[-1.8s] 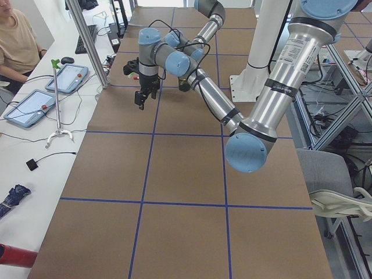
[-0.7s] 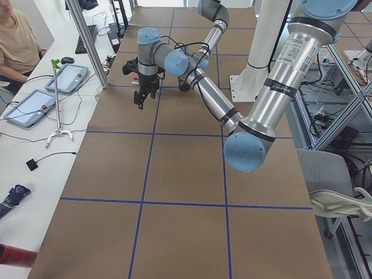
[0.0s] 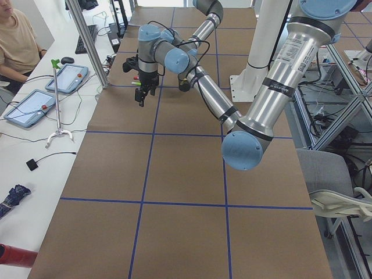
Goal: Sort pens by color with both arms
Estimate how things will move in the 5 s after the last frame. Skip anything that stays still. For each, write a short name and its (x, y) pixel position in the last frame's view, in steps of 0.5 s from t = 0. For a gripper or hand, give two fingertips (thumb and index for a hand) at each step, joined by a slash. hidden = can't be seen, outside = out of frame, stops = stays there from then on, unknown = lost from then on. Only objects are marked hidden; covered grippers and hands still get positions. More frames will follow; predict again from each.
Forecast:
robot's left gripper: (142, 106)/(152, 96) (149, 99)/(158, 89) (161, 87)/(168, 77) (167, 81)/(174, 71) (173, 78)/(179, 69) (183, 81)/(188, 75) (185, 79)/(190, 74) (185, 80)/(189, 76) (185, 81)/(188, 77) stops
robot's right gripper: (139, 75)/(141, 67) (142, 61)/(143, 53) (146, 43)/(144, 36) (152, 32)/(148, 25) (154, 28)/(150, 22) stops

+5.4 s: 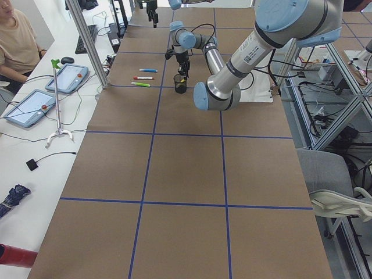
yellow highlighter pen: (181, 83) (179, 75) (177, 66) (163, 63) (143, 69) (135, 77) (136, 84) (138, 90) stops
robot's left gripper: (186, 80)/(187, 78) (188, 70)/(189, 69) (187, 63)/(188, 61) (173, 61)/(173, 59) (150, 69)/(151, 67) (137, 83)/(138, 81) (140, 87)/(141, 85) (143, 89)/(146, 84) (142, 89)/(147, 80) (148, 89)/(152, 80) (144, 100)/(152, 91)
robot's right gripper: (155, 28)/(151, 22) (155, 28)/(151, 22) (155, 28)/(150, 22) (155, 28)/(150, 22) (155, 28)/(150, 22) (155, 28)/(150, 22) (155, 28)/(150, 22) (155, 28)/(150, 22) (154, 27)/(150, 21) (154, 17)/(150, 11) (161, 4)/outside

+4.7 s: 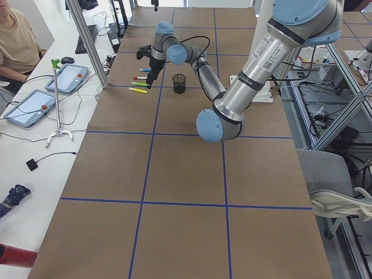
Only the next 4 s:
human hand on the left: outside outside outside (8, 19)/(12, 15) (21, 36)/(25, 35) (34, 52)/(38, 54) (41, 62)/(45, 65) stops
robot's left gripper: (148, 89)/(154, 81) (138, 115)/(149, 105) (141, 159)/(151, 145) (156, 200)/(161, 179) (162, 200)/(166, 178) (162, 200)/(166, 178) (165, 202)/(169, 180) stops
robot's right gripper: (156, 11)/(153, 5) outside outside outside (184, 0)/outside (185, 1)/outside stops

